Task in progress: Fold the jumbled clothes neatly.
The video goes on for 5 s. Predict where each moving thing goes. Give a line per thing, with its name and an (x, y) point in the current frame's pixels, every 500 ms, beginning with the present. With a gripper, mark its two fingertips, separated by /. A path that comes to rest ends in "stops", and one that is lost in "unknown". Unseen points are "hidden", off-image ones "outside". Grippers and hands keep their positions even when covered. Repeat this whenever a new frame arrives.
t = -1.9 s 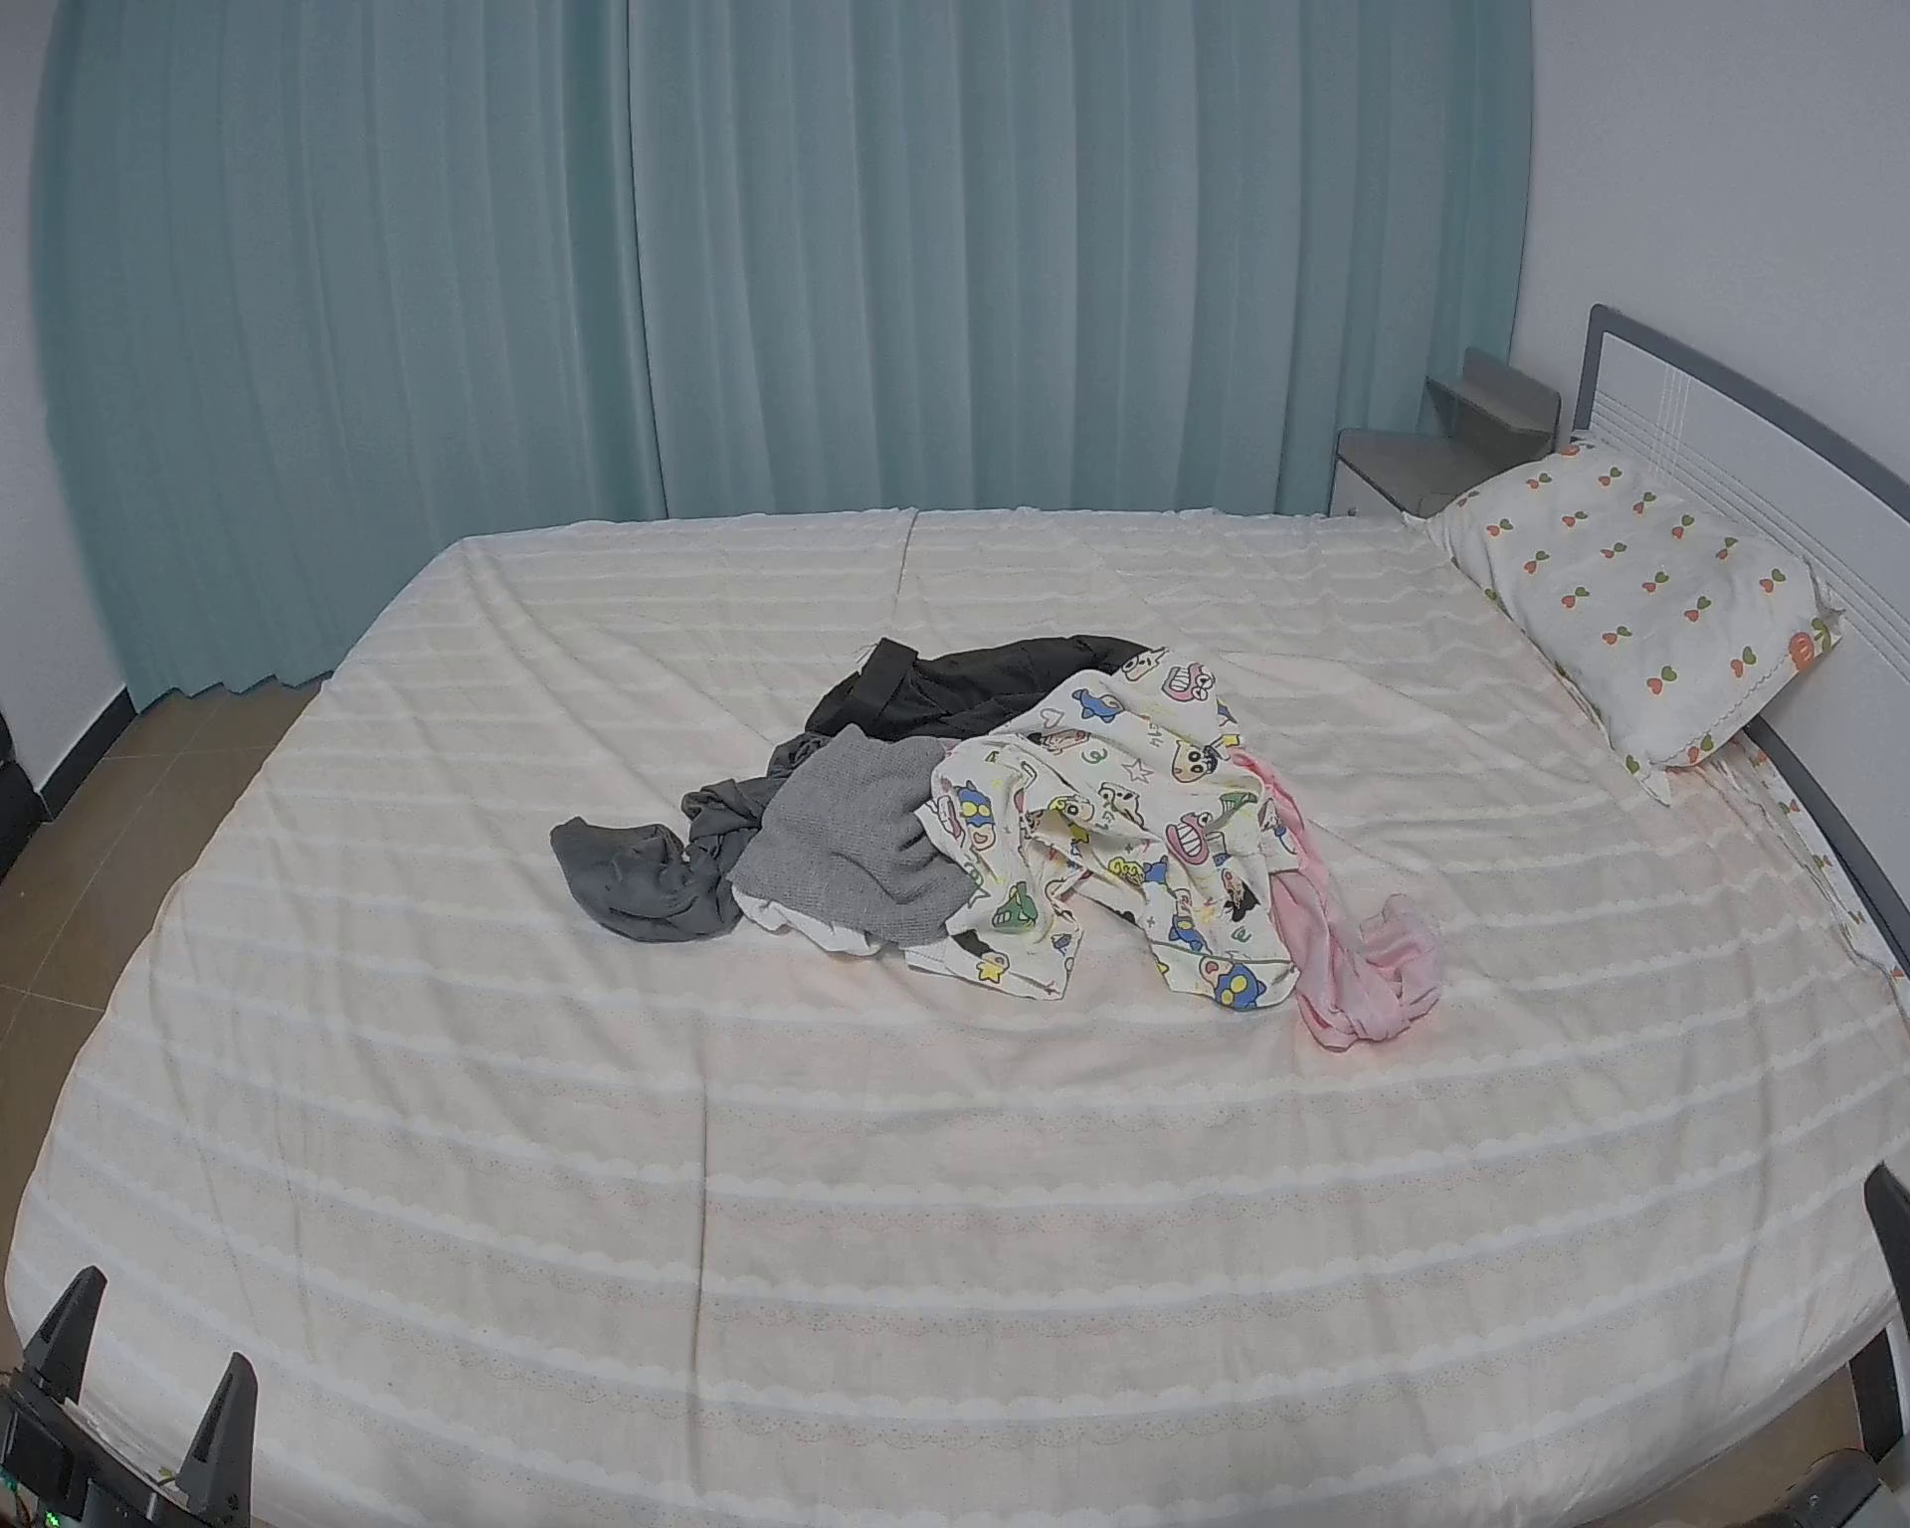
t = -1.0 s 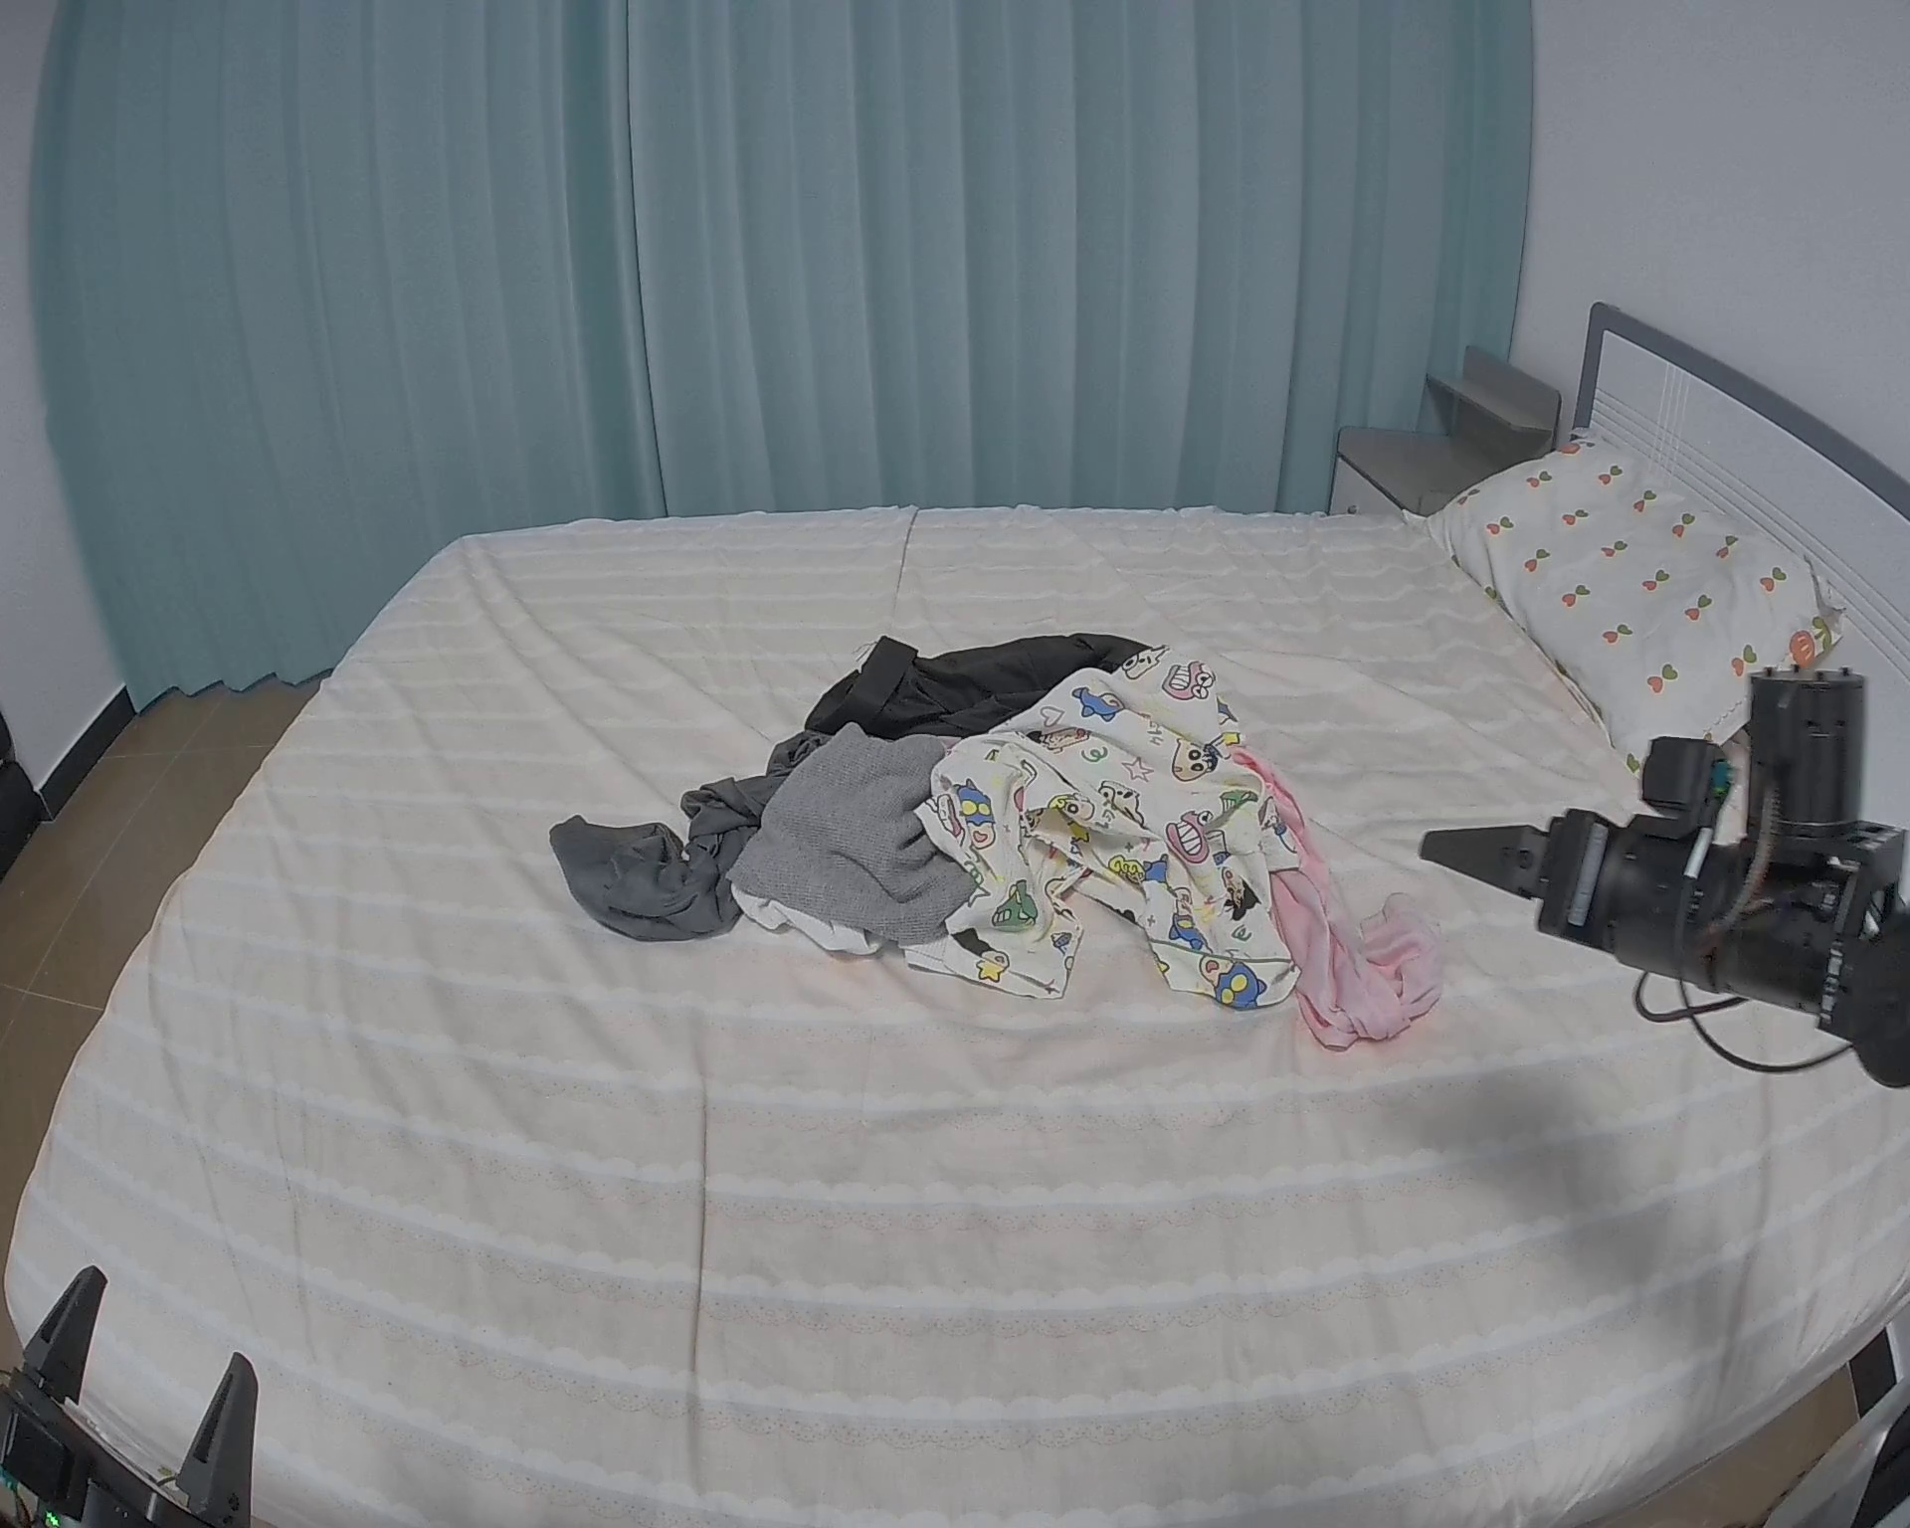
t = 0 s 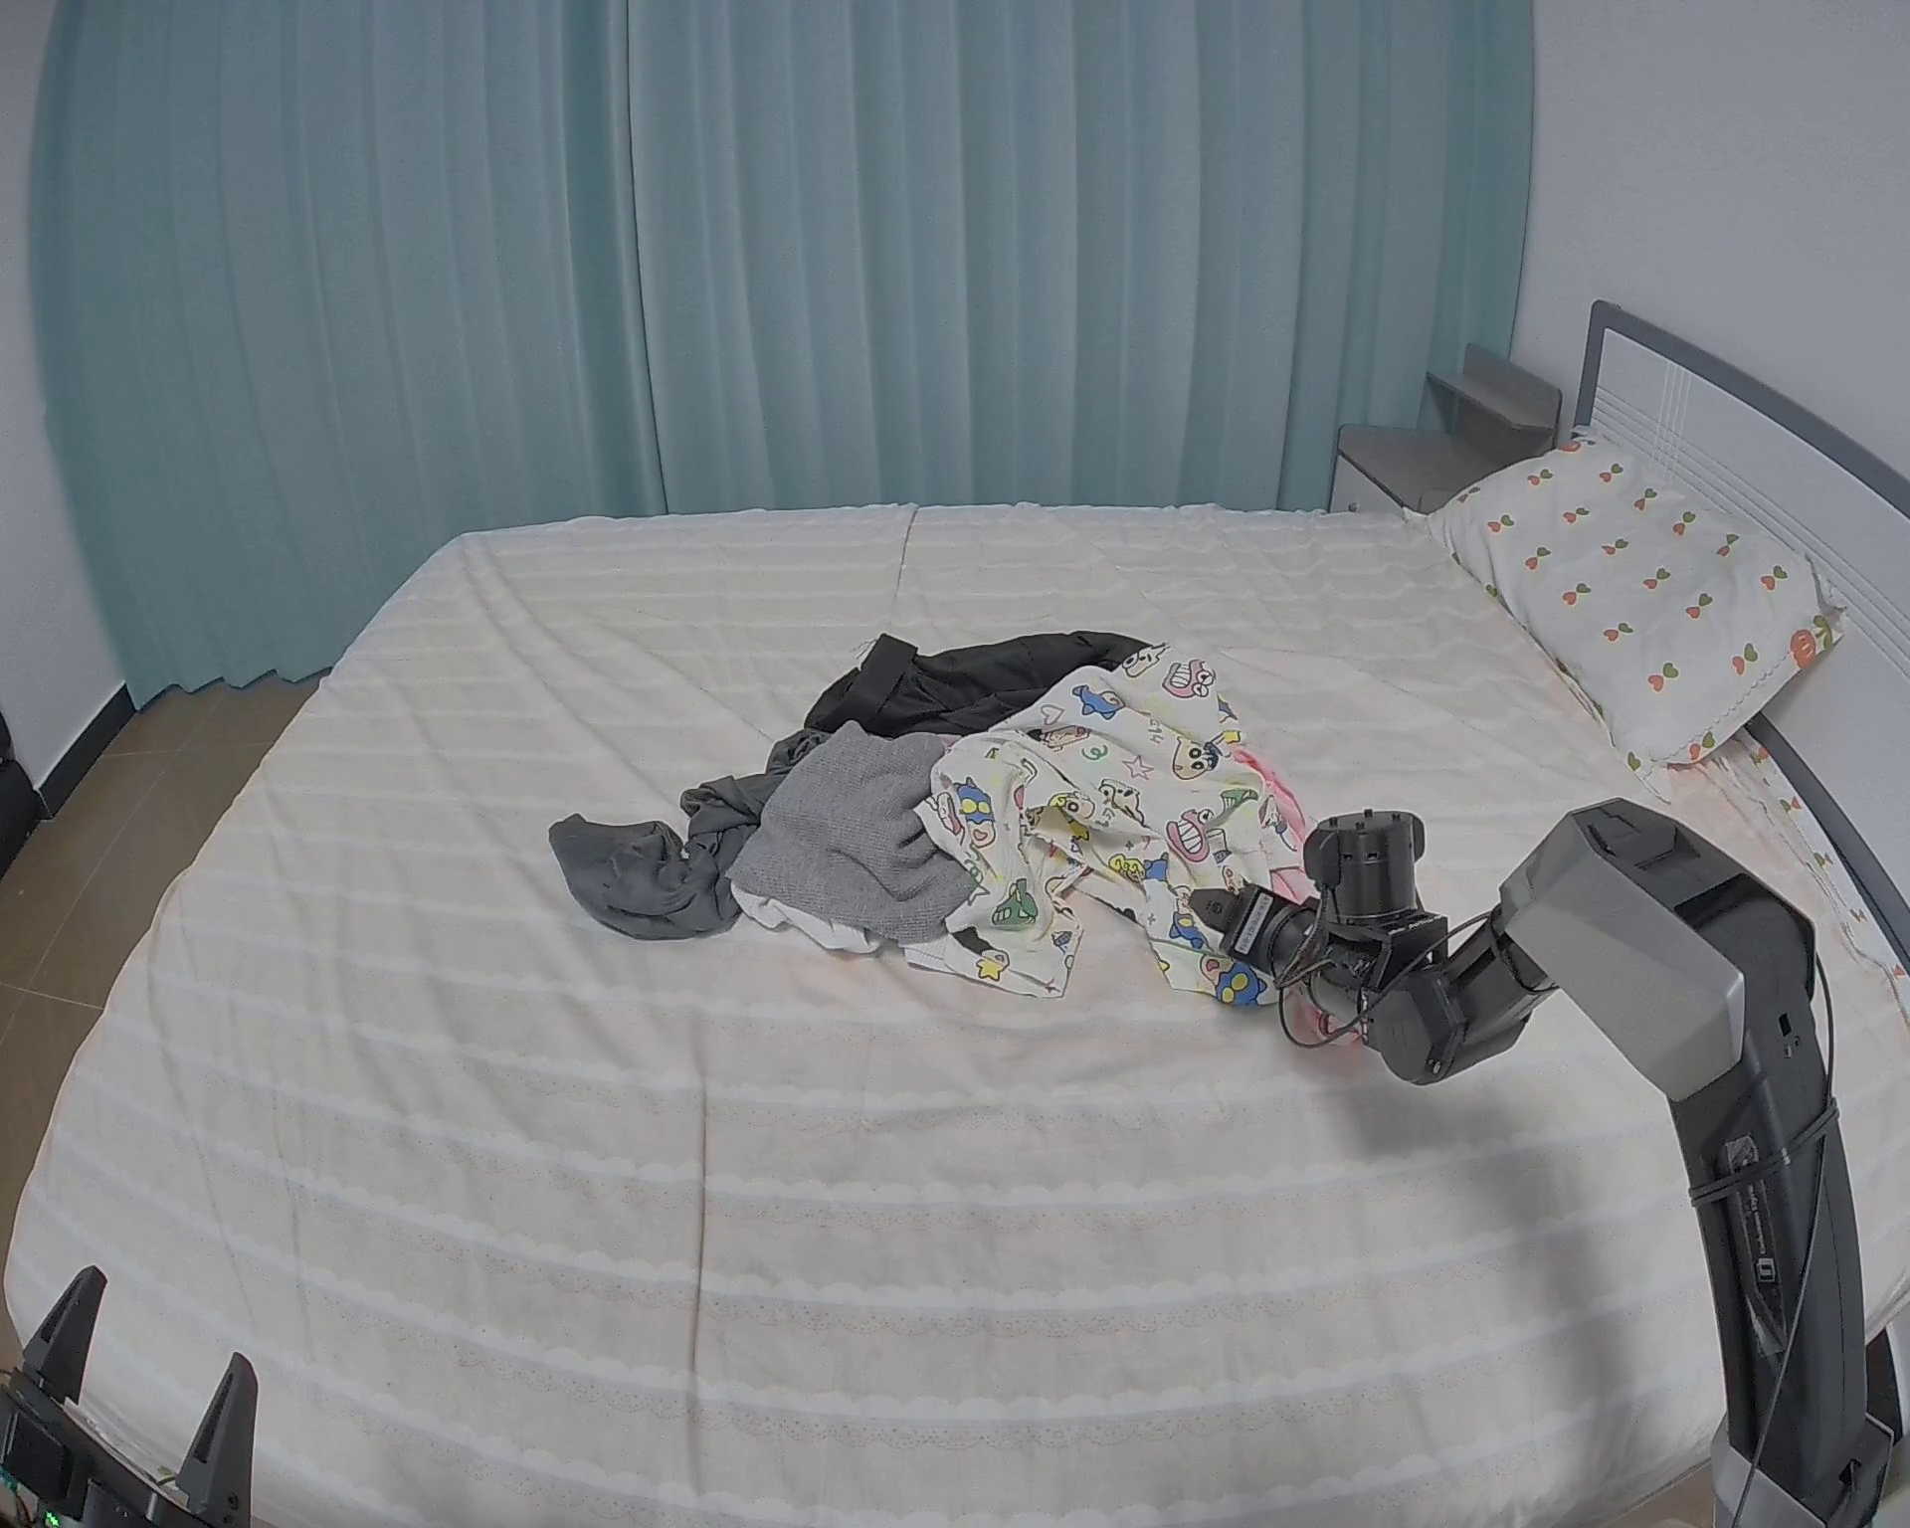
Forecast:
white cartoon-print pajama shirt: (1116, 827) (1116, 827) (1114, 827) (1117, 835) (1131, 857) (1153, 889) (1164, 958) (1161, 994) (1161, 1000) (1166, 1024) (1179, 1024)
robot's left gripper: (103, 1275)/(241, 1358) (103, 1275)/(241, 1358) (103, 1275)/(241, 1358) (103, 1275)/(241, 1358) (103, 1275)/(241, 1358) outside/(97, 1251) (306, 1119)/(419, 1284) (677, 1146)/(804, 1277) (862, 1152)/(1011, 1231) (909, 1081)/(1064, 1118) (911, 1155)/(1033, 1182)
robot's right gripper: (1200, 903)/(1296, 947) (1187, 923)/(1286, 957) (1217, 951)/(1229, 955) (1226, 980)/(1231, 982) (1275, 969)/(1279, 971) (1306, 861)/(1309, 862) (1216, 768)/(1218, 769) (1218, 700)/(1219, 703) (1225, 693)/(1225, 697) (1239, 734)/(1240, 738) (1270, 716)/(1270, 720)

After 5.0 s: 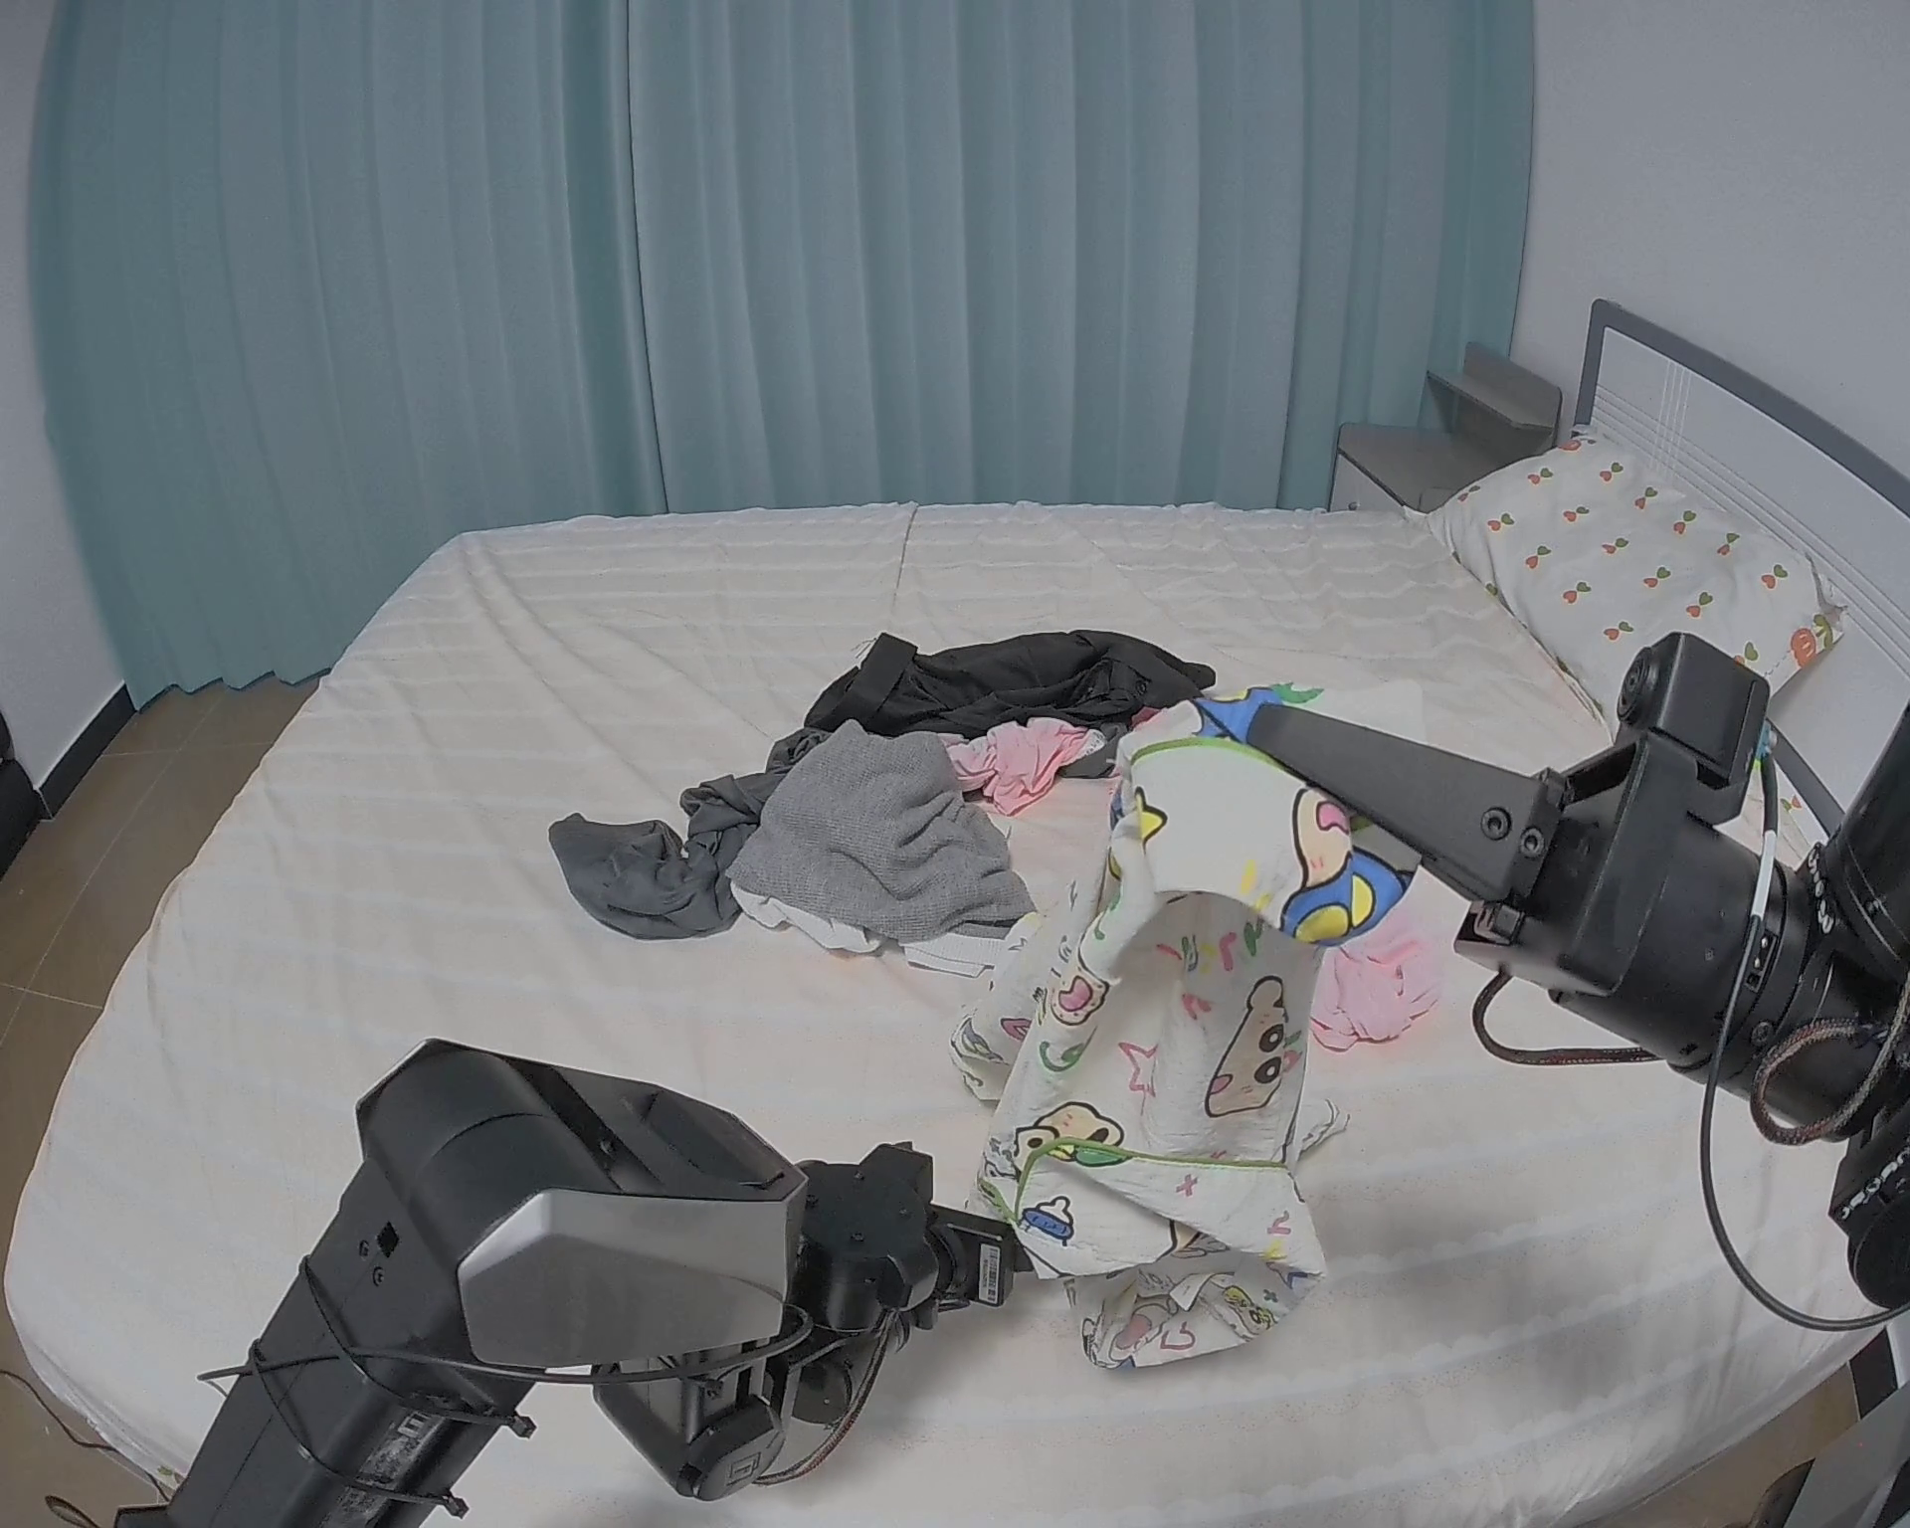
white cartoon-print pajama shirt: (1179, 1024) (1200, 1056) (1247, 1086) (1170, 937) (1065, 770) (1067, 802) (1068, 834) (1061, 856) (1047, 854) stops
robot's left gripper: (911, 1155)/(1033, 1182) (934, 1218)/(940, 1219) (831, 1070)/(837, 1070) (697, 731)/(704, 730) (576, 508)/(583, 504) (550, 598)/(556, 595) (540, 646)/(546, 643) (501, 654)/(508, 651) (492, 639)/(498, 636) (492, 644)/(499, 641) (478, 645)/(484, 642)
robot's right gripper: (1270, 716)/(1270, 720) (1347, 717)/(1347, 722) (1481, 769)/(1483, 773) (1517, 610)/(1520, 614) (1568, 380)/(1572, 386) (1573, 468)/(1576, 473) (1575, 492)/(1578, 497) (1586, 500)/(1589, 505) (1581, 507)/(1584, 512) (1575, 518)/(1578, 524) (1560, 522)/(1562, 527)

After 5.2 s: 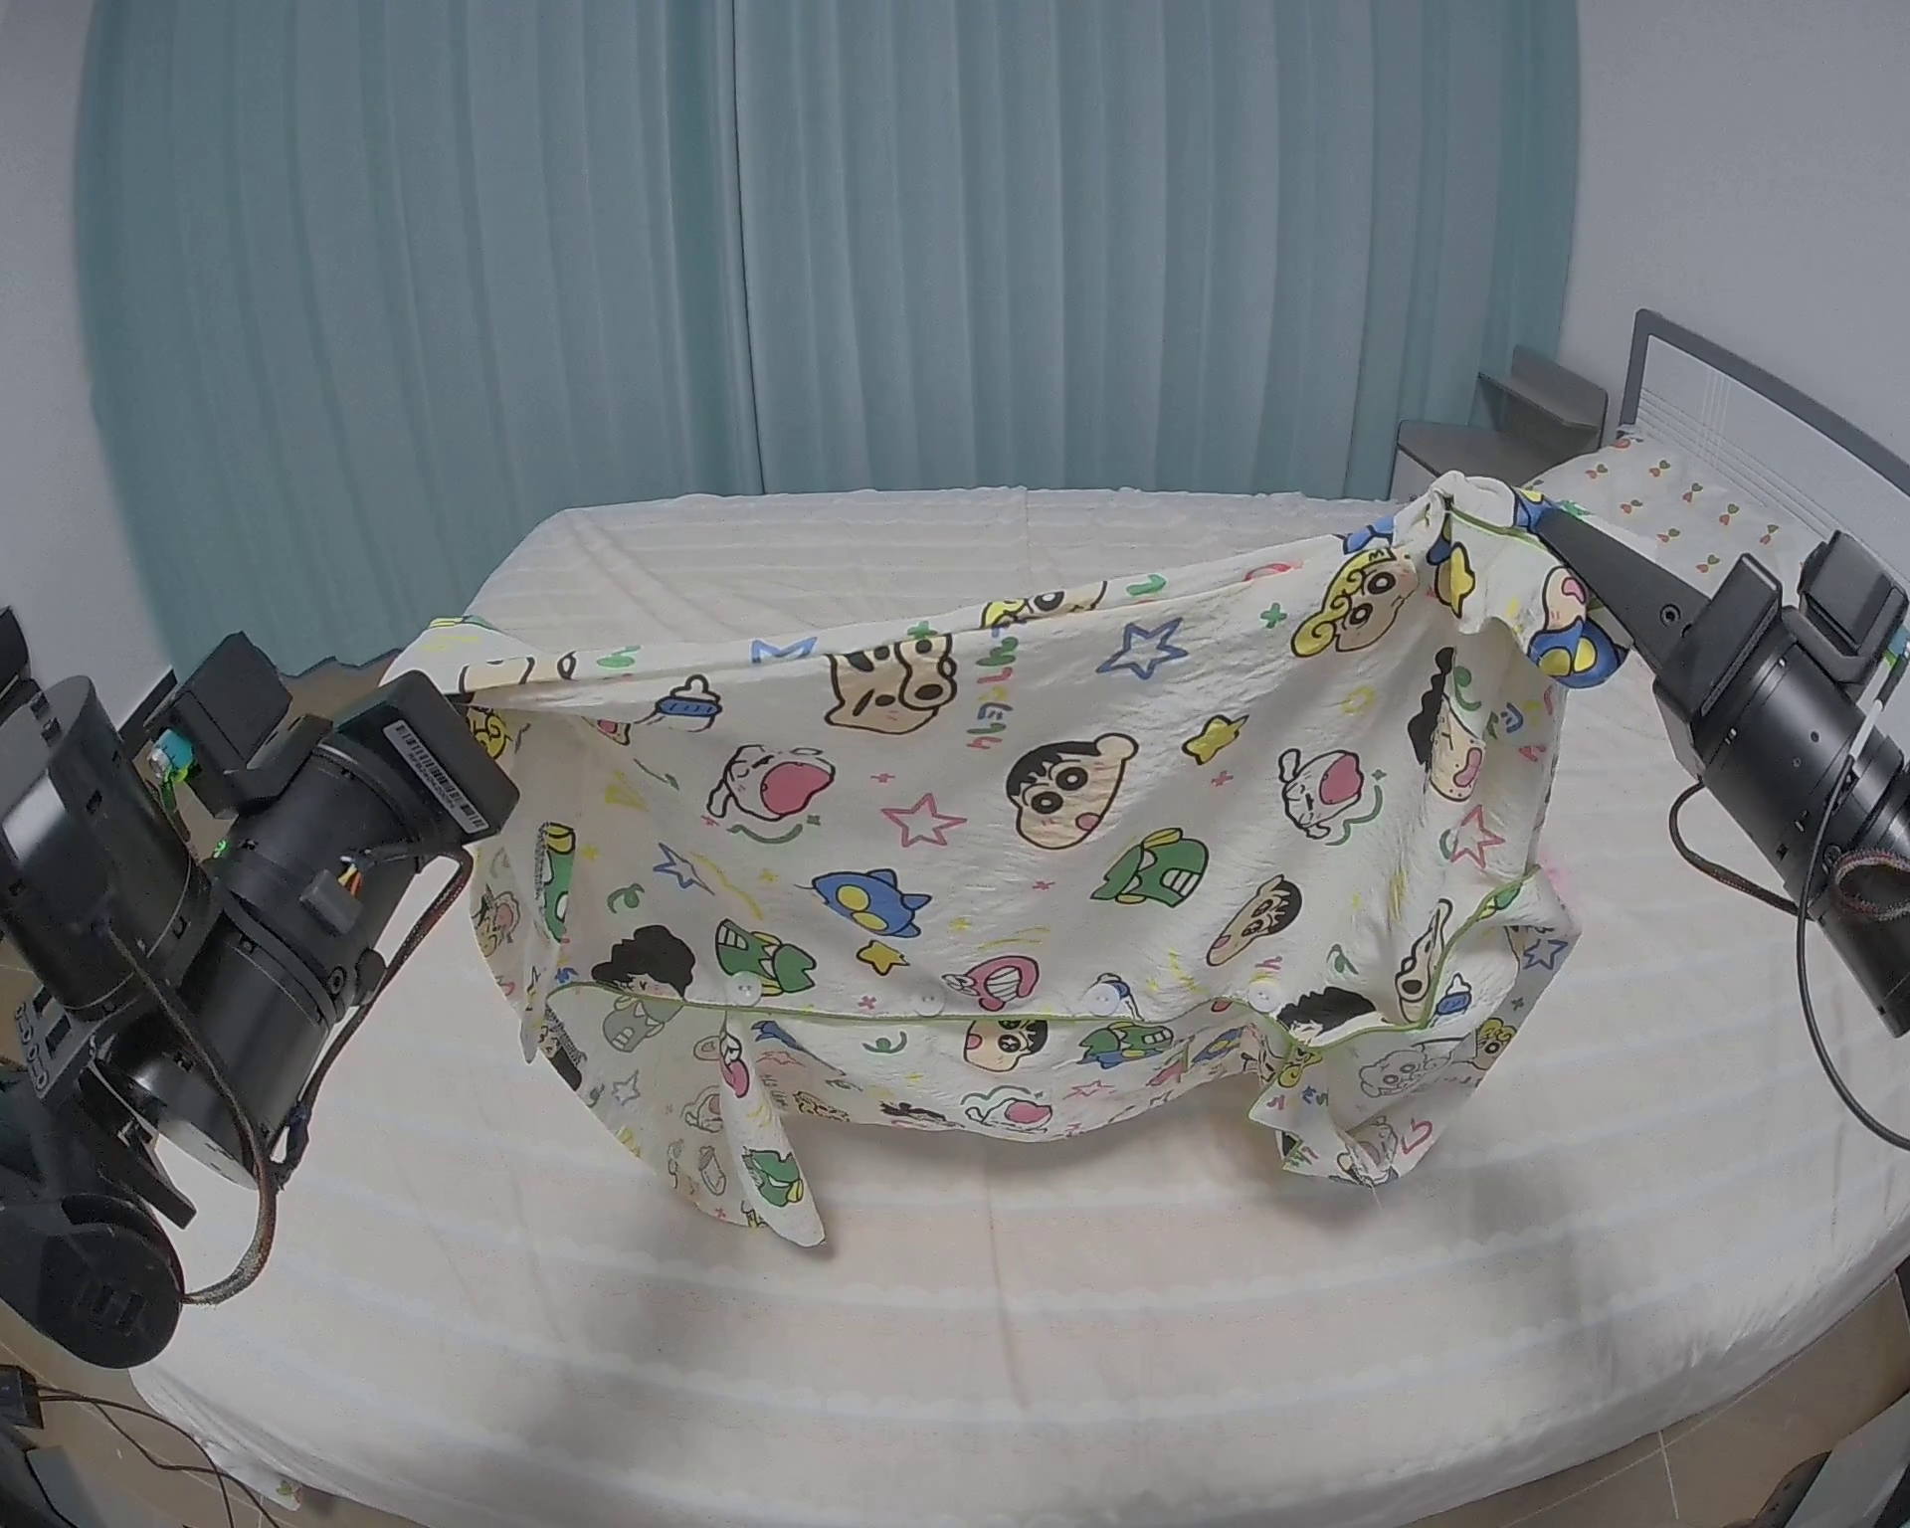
white cartoon-print pajama shirt: (1027, 854) (1024, 854) (1015, 865) (1006, 859) (1006, 859) (1009, 931) (1020, 883) (1029, 881) (1031, 953) (1032, 1025) (1052, 1045)
robot's left gripper: (471, 645)/(478, 642) (465, 648)/(471, 644) (460, 657)/(466, 654) (449, 655)/(455, 652) (394, 663)/(400, 659) (287, 658)/(293, 655) (228, 634)/(233, 631) (165, 597)/(169, 594) (220, 697)/(225, 695) (350, 772)/(356, 771) (453, 758)/(459, 757)
robot's right gripper: (1552, 524)/(1554, 529) (1539, 528)/(1542, 533) (1532, 537)/(1536, 542) (1541, 559)/(1543, 563) (1623, 514)/(1624, 519) (1738, 512)/(1737, 517) (1806, 447)/(1803, 453) (1851, 415)/(1846, 421) (1817, 503)/(1813, 509) (1673, 609)/(1674, 613) (1570, 670)/(1573, 673)

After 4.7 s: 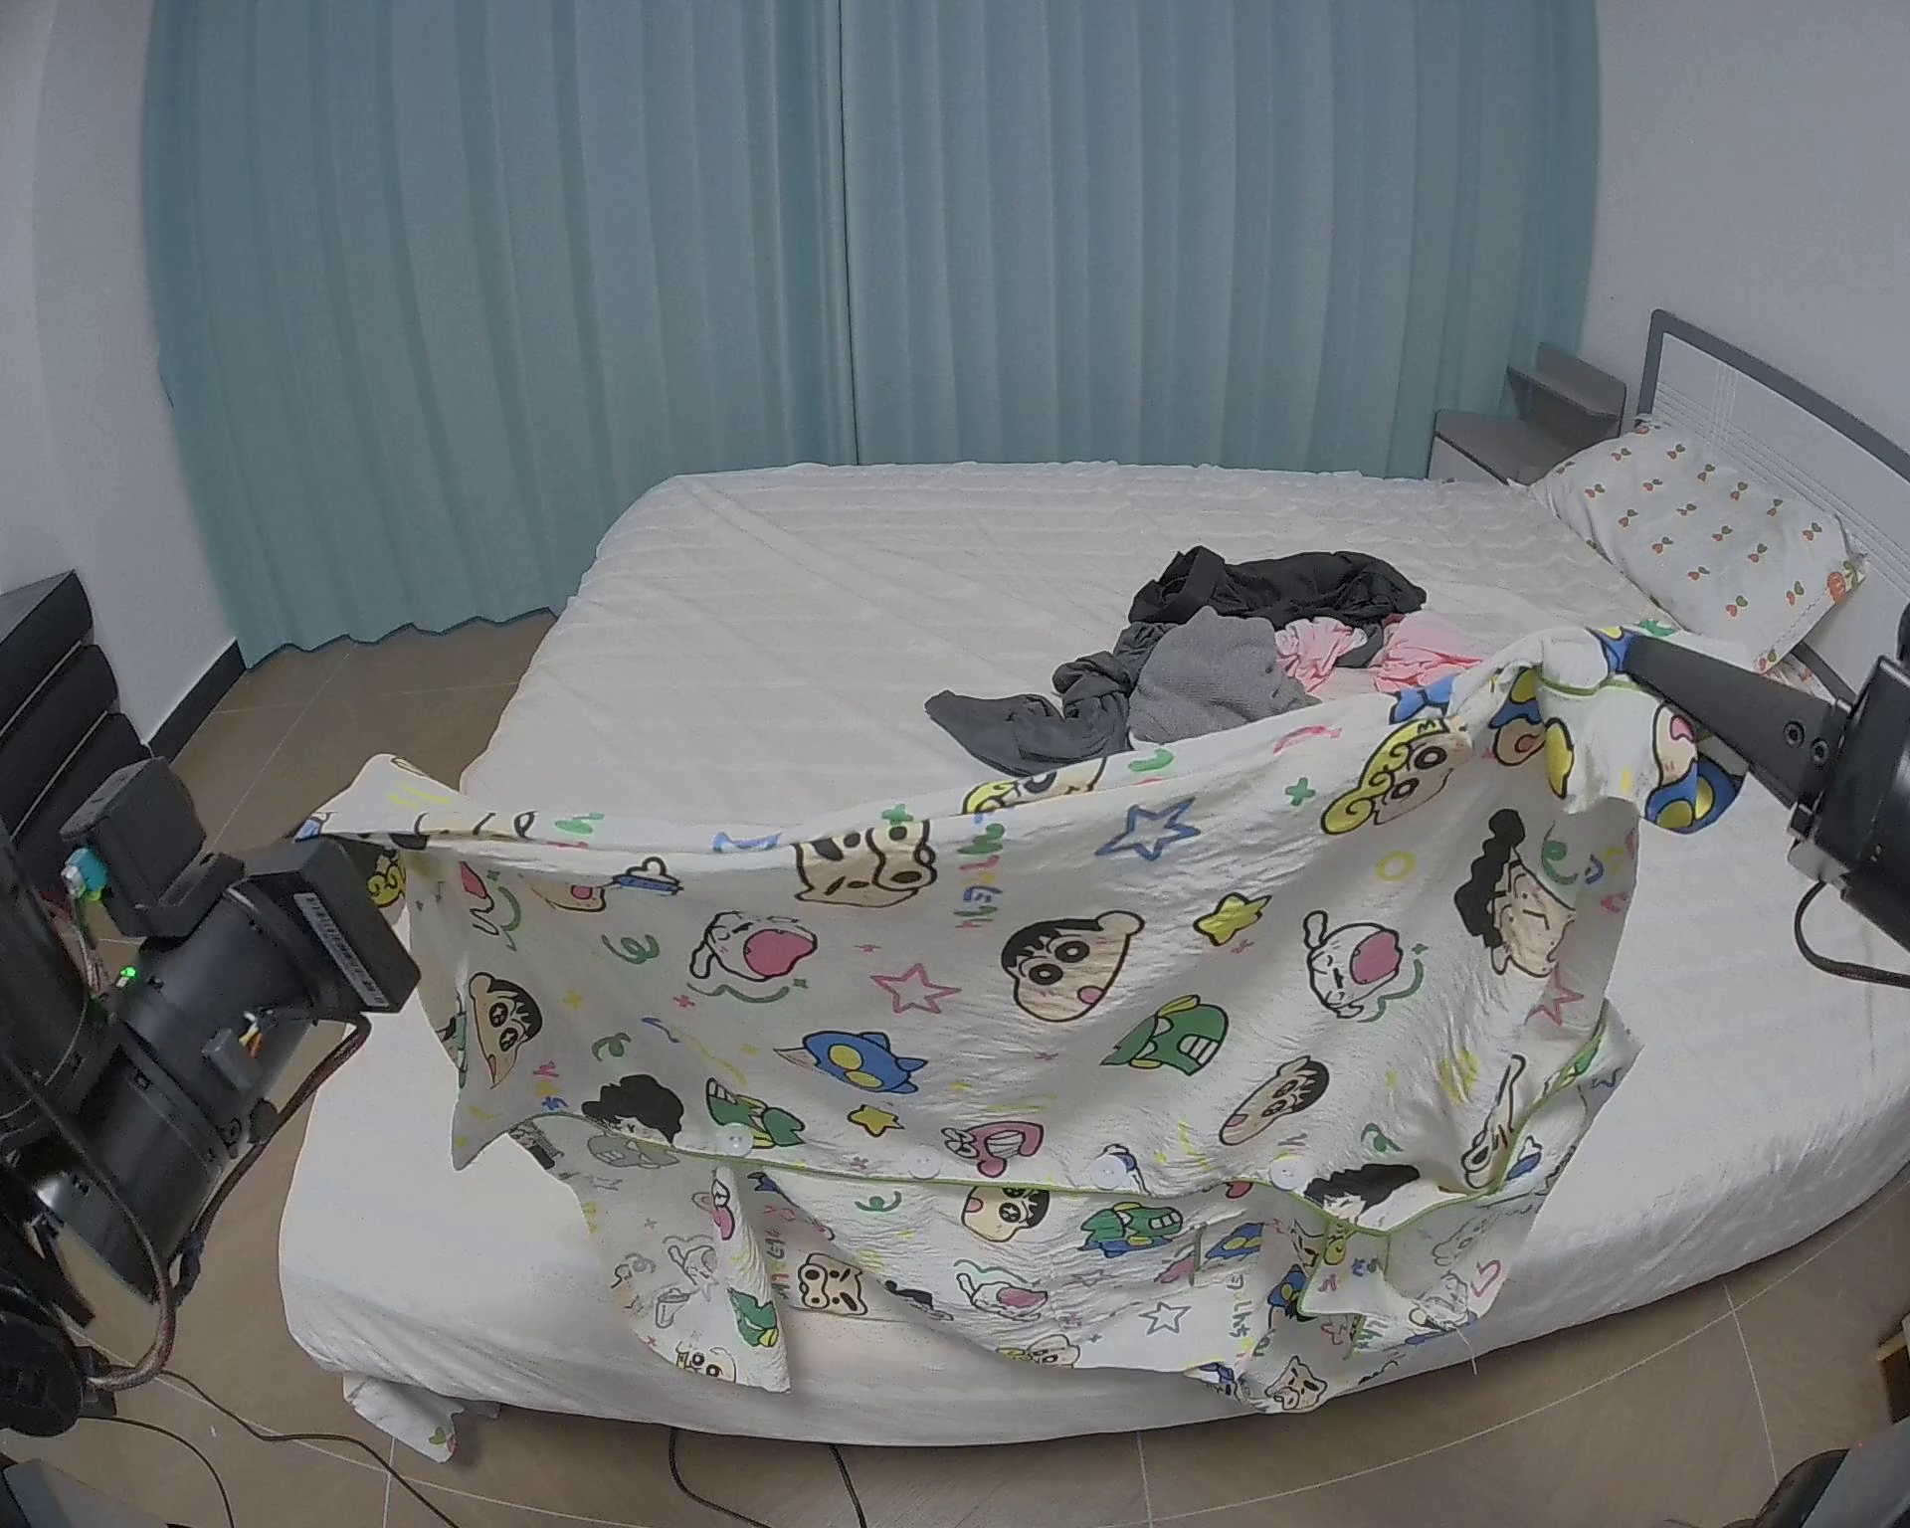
white cartoon-print pajama shirt: (1042, 1045) (1059, 1045) (1038, 1092) (1021, 1147) (1014, 1187) (1010, 1222) stops
robot's left gripper: (395, 778)/(401, 777) (498, 762)/(505, 760) (595, 737)/(601, 735) (677, 800)/(683, 799) (696, 894)/(701, 893) (634, 912)/(732, 890) (555, 894)/(662, 858) (542, 962)/(645, 910) (544, 992)/(649, 934) (537, 1001)/(643, 943) (523, 1016)/(629, 956)
robot's right gripper: (1627, 658)/(1629, 662) (1534, 650)/(1538, 654) (1436, 687)/(1441, 689) (1354, 770)/(1358, 772) (1273, 868)/(1278, 869) (1208, 872)/(1288, 922) (1253, 855)/(1322, 928) (1224, 858)/(1294, 936) (1142, 904)/(1221, 980) (1173, 763)/(1237, 847) (1254, 809)/(1315, 896)

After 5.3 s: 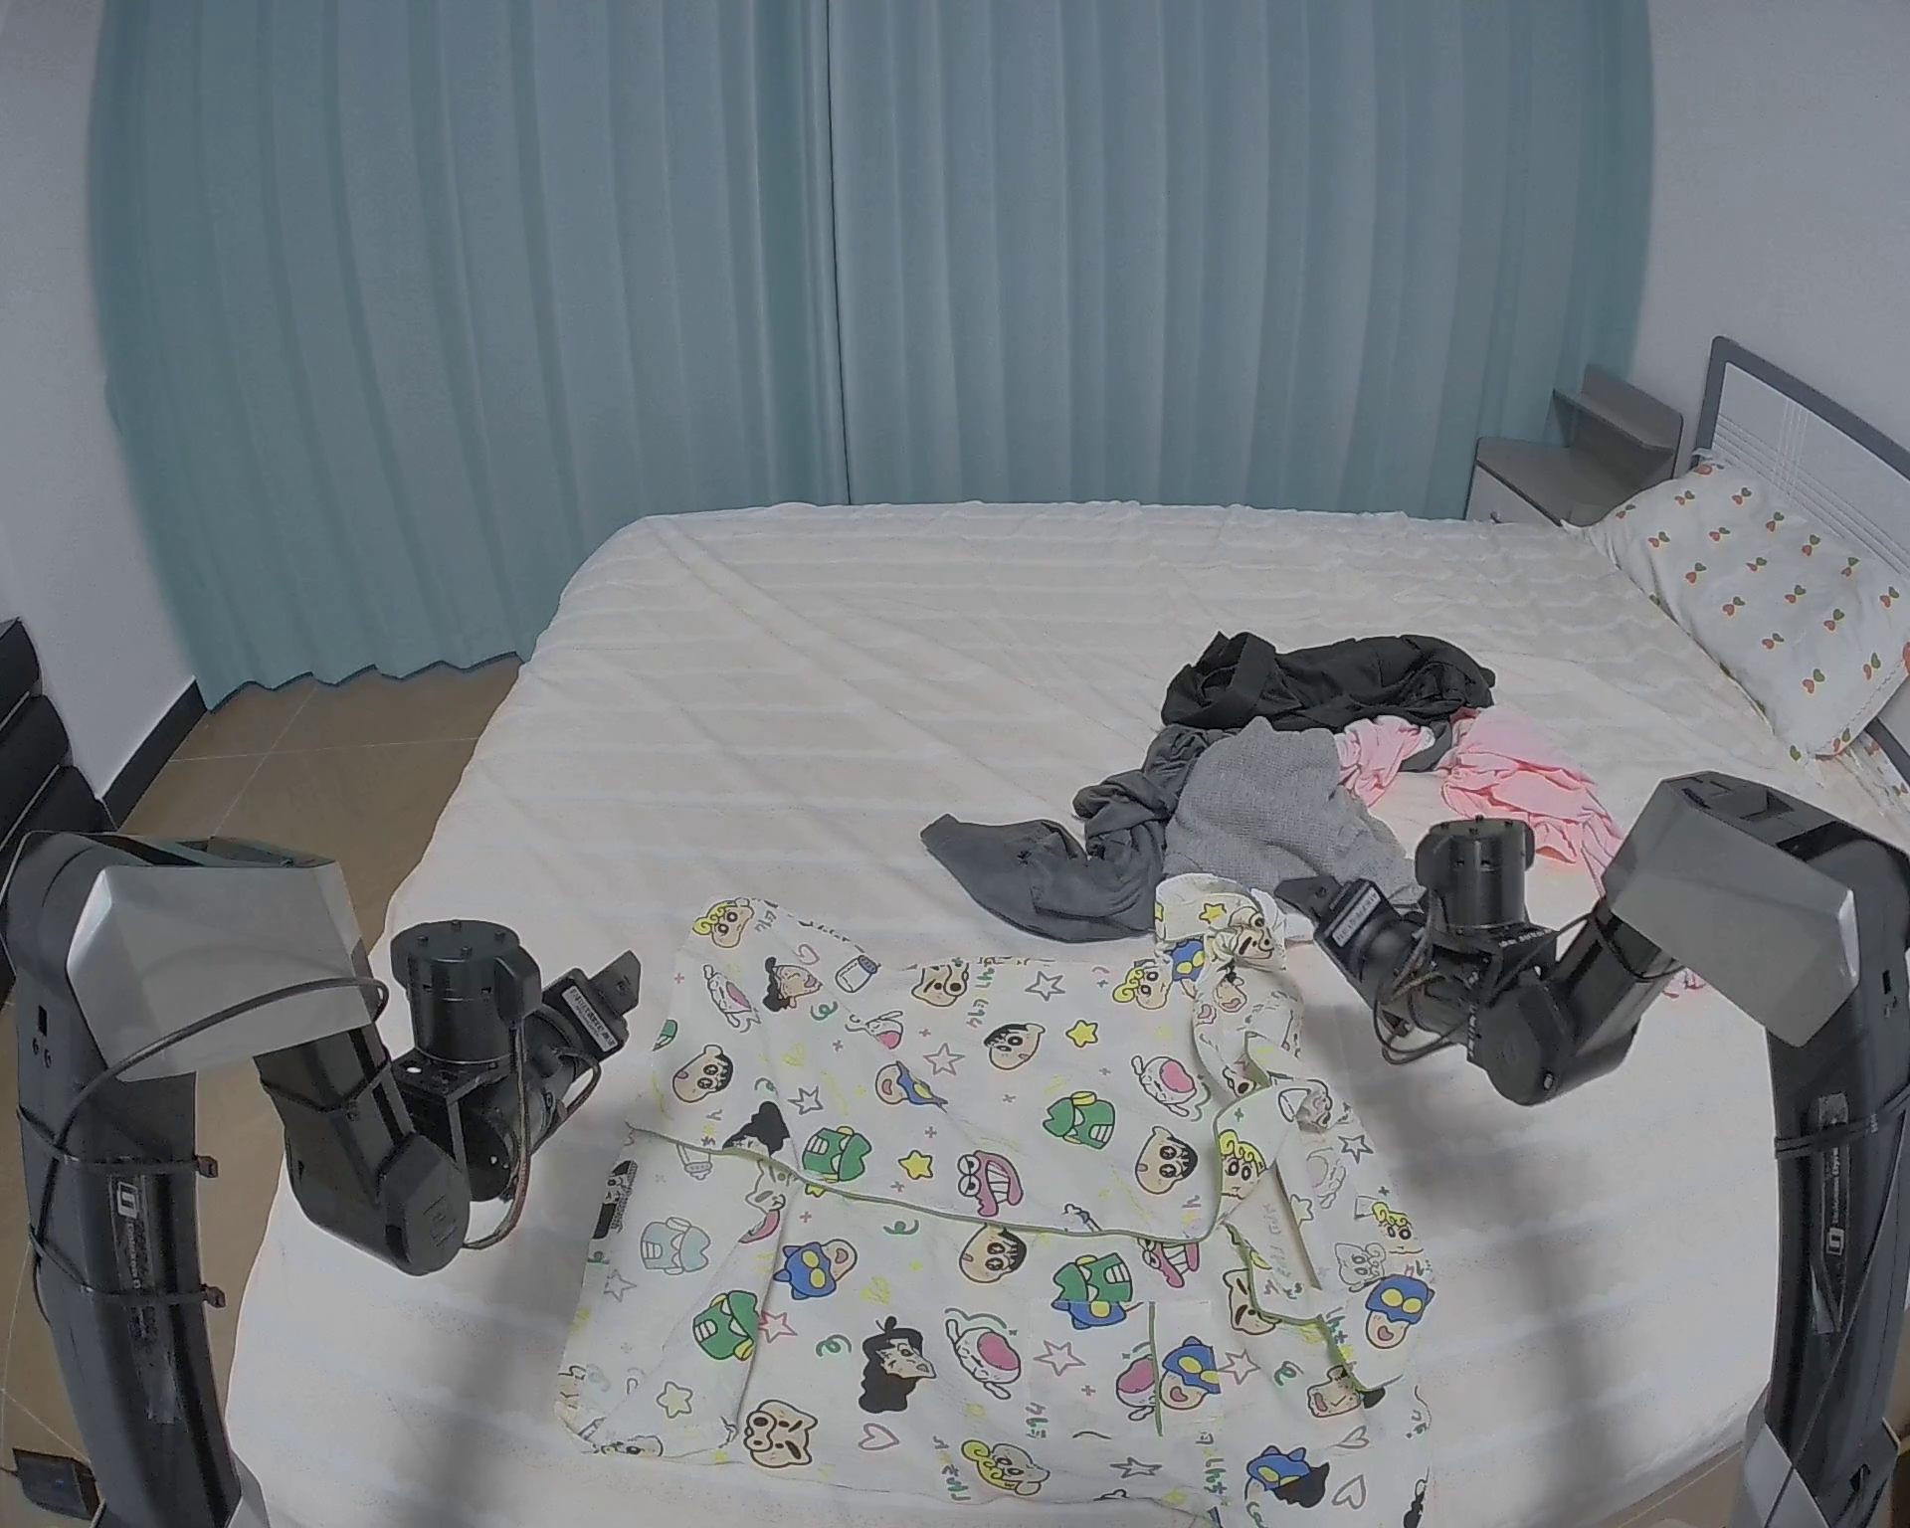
white cartoon-print pajama shirt: (1006, 1221) (1006, 1221) (1006, 1221) (1006, 1221) (1006, 1221) (1012, 1221) (1028, 1220) (1052, 1216) (1081, 1212) stops
robot's left gripper: (525, 1038)/(626, 969) (564, 1100)/(641, 1012) (583, 1135)/(665, 1051) (583, 1138)/(665, 1055) (583, 1140)/(665, 1057) (580, 1141)/(662, 1058) (581, 1143)/(664, 1060) (581, 1143)/(664, 1061) (588, 1167)/(673, 1087) (618, 1262)/(717, 1195) (669, 1339)/(787, 1291)
robot's right gripper: (1297, 909)/(1366, 990) (1351, 1083)/(1431, 1116) (1323, 1135)/(1406, 1156) (1303, 1149)/(1390, 1159) (1343, 1158)/(1347, 1159) (1392, 1136)/(1396, 1137) (1466, 1108)/(1470, 1109) (1512, 1091)/(1516, 1093) (1544, 1067)/(1548, 1068) (1489, 1040)/(1566, 1066) (1472, 997)/(1542, 1054)

